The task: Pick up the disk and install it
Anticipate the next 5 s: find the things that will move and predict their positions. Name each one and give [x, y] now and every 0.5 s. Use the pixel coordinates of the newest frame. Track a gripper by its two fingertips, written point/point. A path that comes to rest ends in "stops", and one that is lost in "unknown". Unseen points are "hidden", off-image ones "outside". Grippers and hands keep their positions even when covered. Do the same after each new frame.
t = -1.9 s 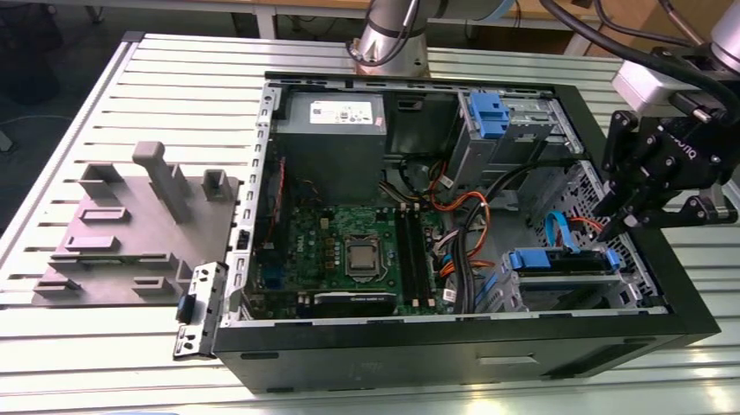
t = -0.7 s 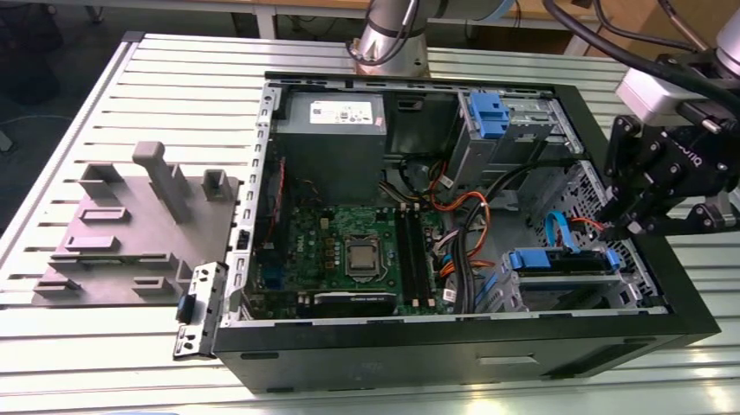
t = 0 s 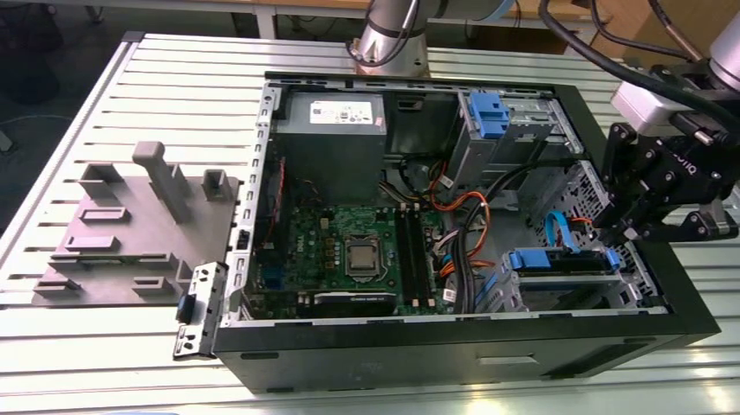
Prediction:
gripper: [615, 223]/[626, 239] [613, 225]/[624, 241] [613, 225]/[624, 241] [615, 228]/[621, 237] [616, 230]/[620, 235] [614, 230]/[618, 235] [607, 230]/[611, 236] [601, 232]/[605, 238] [608, 228]/[611, 234] stops

